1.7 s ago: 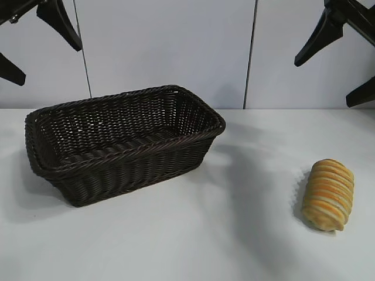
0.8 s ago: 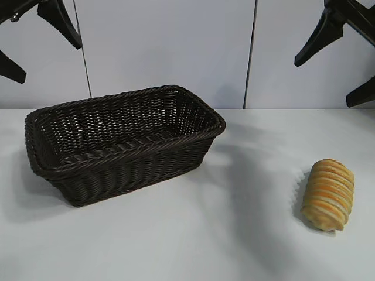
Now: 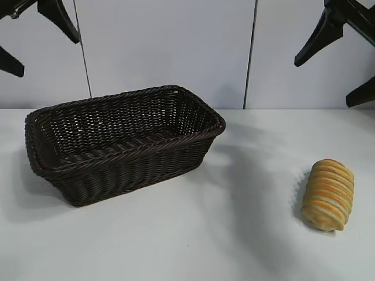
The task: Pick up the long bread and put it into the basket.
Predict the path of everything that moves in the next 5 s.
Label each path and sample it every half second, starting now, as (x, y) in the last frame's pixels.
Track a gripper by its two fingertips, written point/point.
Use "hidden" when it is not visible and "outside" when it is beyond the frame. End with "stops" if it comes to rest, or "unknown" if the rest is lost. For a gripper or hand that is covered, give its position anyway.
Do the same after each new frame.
dark wicker basket: (125, 145) (125, 145) (123, 146) (124, 133) (139, 109) (165, 126) (169, 145) stops
left gripper: (77, 42)/(22, 74) (72, 104)/(15, 132) (62, 157)/(19, 173) (55, 144)/(39, 147) (68, 110)/(53, 113) (95, 126)/(80, 129) (111, 136)/(79, 145) (88, 97)/(41, 113) (42, 56)/(0, 73) outside outside

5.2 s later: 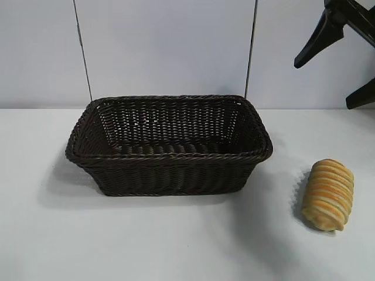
long striped bread: (328, 194) (328, 194) (328, 194) (328, 194) (328, 194) (328, 194) (328, 194) (328, 194) (328, 194) (333, 164) (338, 128)
right gripper: (296, 66)/(347, 107) (296, 67)/(348, 107) (296, 71)/(349, 109) (296, 73)/(349, 112) (297, 74)/(349, 112) (314, 74)/(365, 111) (354, 95)/(374, 125) (351, 135)/(374, 157) (316, 163)/(373, 186) (318, 142)/(363, 157) (327, 112)/(351, 117)

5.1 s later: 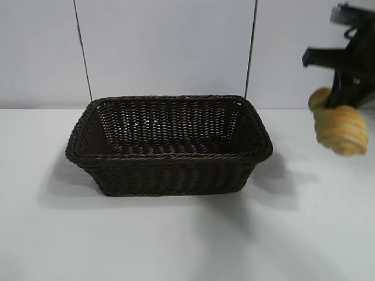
long striped bread: (339, 122) (307, 47) (250, 87) (194, 128) (167, 138) (160, 140) stops
right gripper: (328, 108)/(349, 111) (296, 31)/(315, 36) (238, 83)/(253, 80) (179, 134)/(191, 124) (159, 129)/(173, 118) (195, 107)/(215, 99) (260, 81)/(288, 79) (326, 56)/(360, 60) outside outside outside

